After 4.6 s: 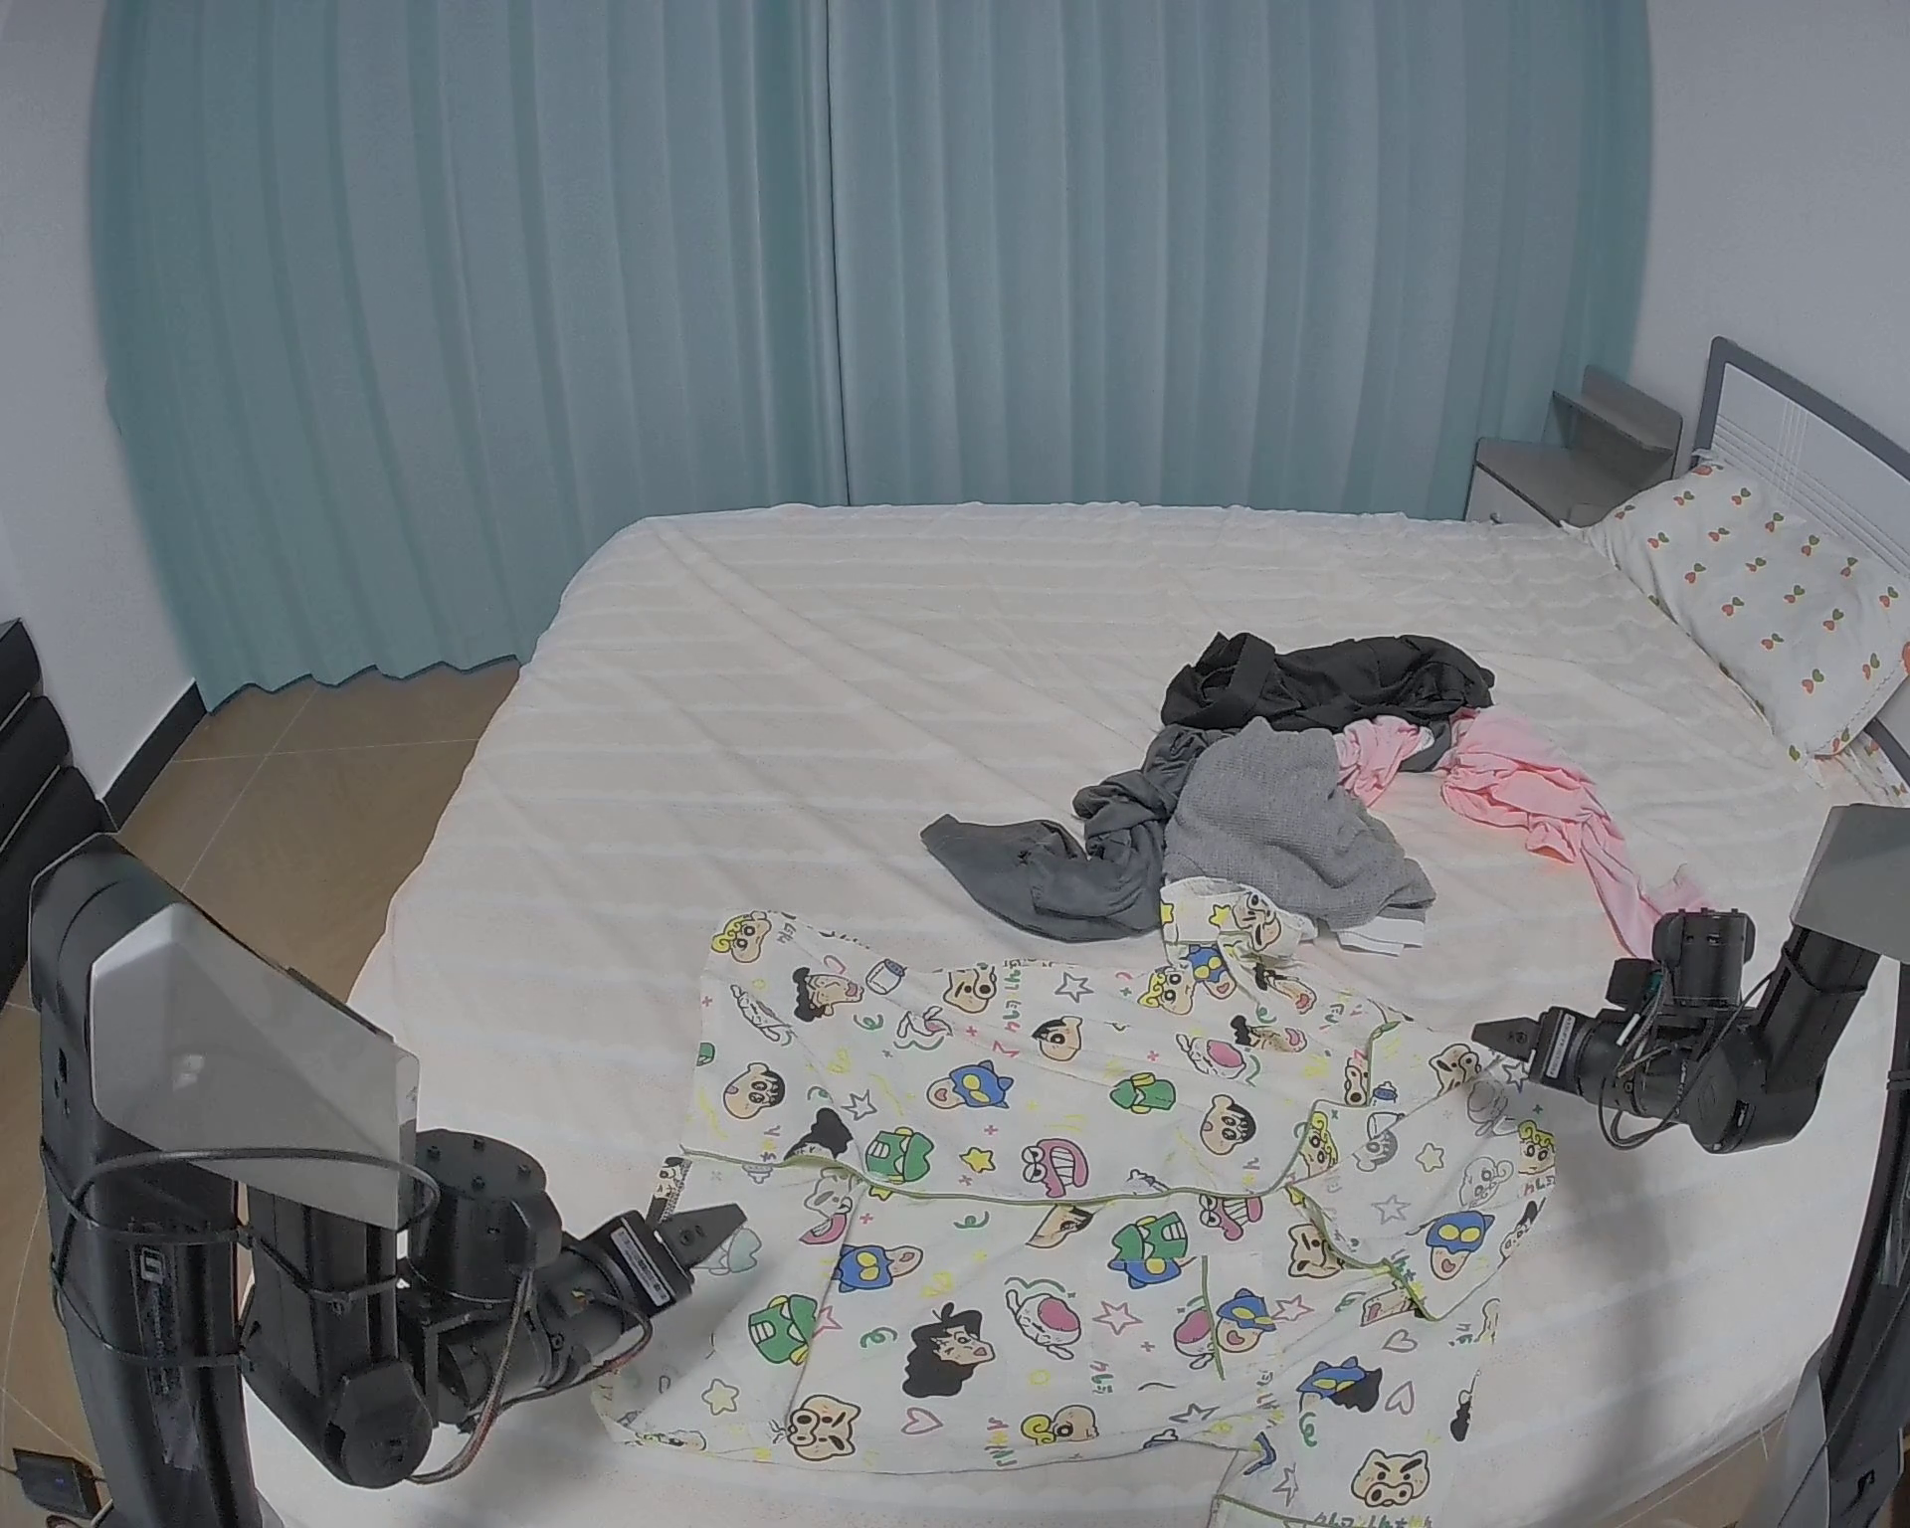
white cartoon-print pajama shirt: (1083, 1215) (1083, 1215) (1083, 1215) (1083, 1215) (1082, 1215) (1079, 1215) (1078, 1215) (1077, 1215) (1077, 1201) (1074, 1132) (1071, 1062)
robot's left gripper: (634, 1288)/(739, 1227) (679, 1352)/(800, 1309) (715, 1361)/(843, 1323) (753, 1332)/(776, 1324) (698, 1264)/(703, 1262) (662, 1181)/(668, 1179) (622, 1180)/(674, 1156) (576, 1216)/(680, 1162) (586, 1262)/(680, 1199) (591, 1270)/(686, 1209) (603, 1291)/(703, 1235)
robot's right gripper: (1477, 1024)/(1558, 1056) (1472, 988)/(1540, 1044) (1457, 1027)/(1526, 1081) (1456, 1029)/(1525, 1082) (1455, 1031)/(1524, 1085) (1454, 1033)/(1522, 1087) (1454, 1035)/(1523, 1088) (1432, 1051)/(1505, 1100) (1362, 1008)/(1443, 1052) (1370, 1180)/(1459, 1205) (1331, 1315)/(1431, 1312)

